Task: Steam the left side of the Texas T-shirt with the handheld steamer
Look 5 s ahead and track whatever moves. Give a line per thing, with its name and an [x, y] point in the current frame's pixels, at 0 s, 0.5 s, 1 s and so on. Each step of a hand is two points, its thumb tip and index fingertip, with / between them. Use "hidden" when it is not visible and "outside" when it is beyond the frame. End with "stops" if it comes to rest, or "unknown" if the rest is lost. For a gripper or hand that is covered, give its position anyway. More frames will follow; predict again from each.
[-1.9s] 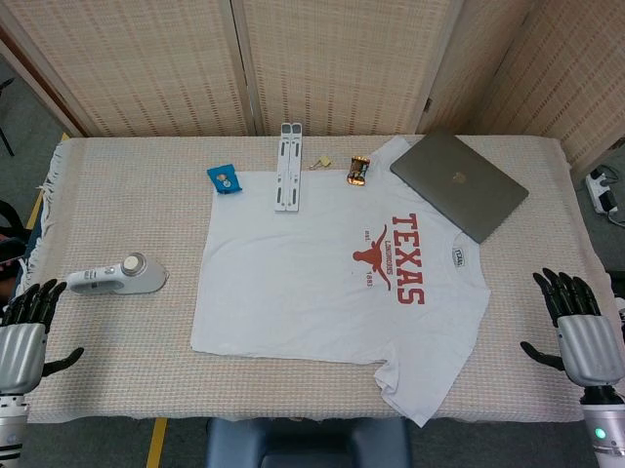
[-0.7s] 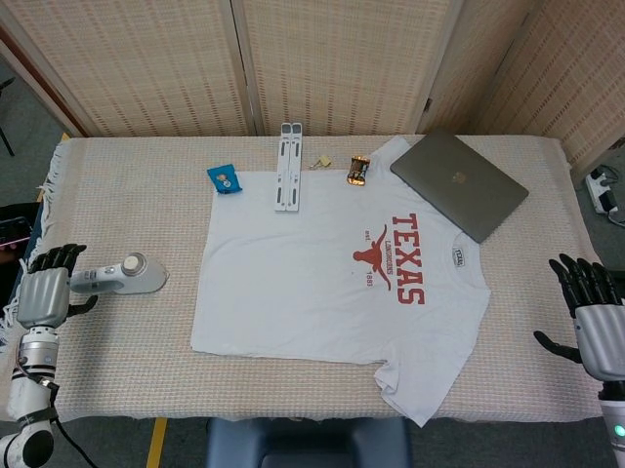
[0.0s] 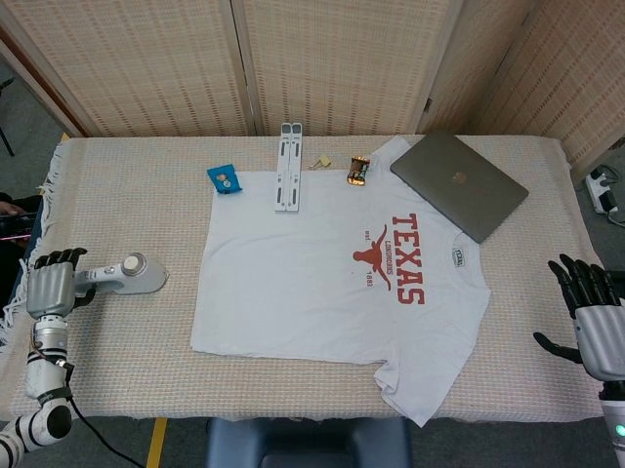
white handheld steamer: [121, 277] [121, 277] [123, 272] [144, 261] [192, 261] [259, 275] [258, 270] [202, 247] [183, 240] [249, 283] [219, 300]
left robot hand: [95, 288]/[86, 251] [103, 286]/[100, 254] [110, 280]/[106, 261] [130, 270]/[126, 252] [178, 269]/[175, 251] [245, 278]/[247, 258] [247, 272]/[250, 254] [193, 253]/[192, 234] [168, 250]/[168, 229] [237, 283]/[243, 265] [205, 301]/[212, 283]
right robot hand: [534, 333]/[549, 261] [533, 333]/[547, 261] [532, 334]/[547, 262] [486, 331]/[474, 284] [438, 333]/[408, 303] [406, 339]/[375, 315] [405, 344]/[375, 319] [401, 345]/[371, 321] stops

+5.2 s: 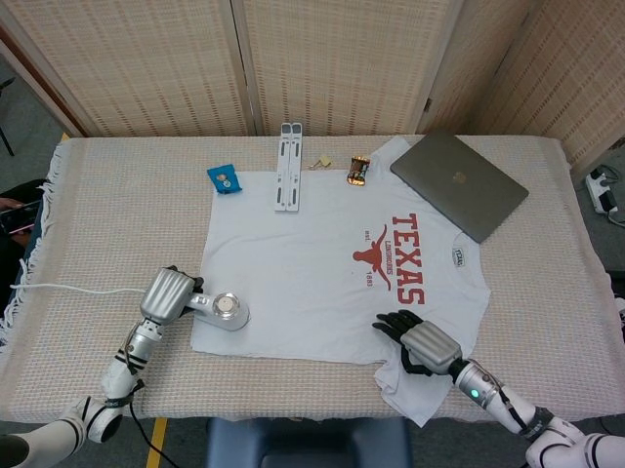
white handheld steamer: [207, 307] [207, 293] [249, 273] [226, 260] [168, 249] [229, 274] [270, 285] [228, 272] [193, 266] [222, 269] [236, 278]
left robot hand: [192, 308]/[199, 291] [188, 296]/[197, 278] [237, 275]/[243, 256] [214, 264]/[217, 245] [159, 257]/[154, 238] [215, 279]/[220, 259] [256, 287]/[262, 267] [217, 273]/[220, 253] [181, 270]/[184, 249] [209, 271]/[215, 250] [223, 278]/[230, 259]

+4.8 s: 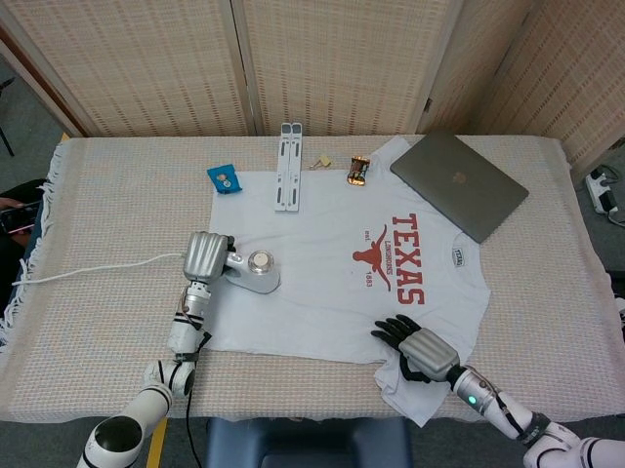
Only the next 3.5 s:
white handheld steamer: [239, 269] [231, 290] [226, 315] [223, 338] [191, 304] [148, 277] [132, 274] [130, 275]
left robot hand: [228, 269]/[233, 250] [217, 291]/[225, 272] [210, 315]/[221, 296] [207, 334]/[221, 316] [174, 305]/[185, 284] [133, 282]/[136, 261] [123, 281]/[110, 228] [107, 290]/[88, 232]
right robot hand: [402, 356]/[372, 332] [399, 356]/[369, 333] [396, 358]/[367, 335] [399, 360]/[369, 337] [407, 354]/[376, 328] [426, 345]/[394, 315] [445, 334]/[416, 300] [468, 331]/[453, 283]

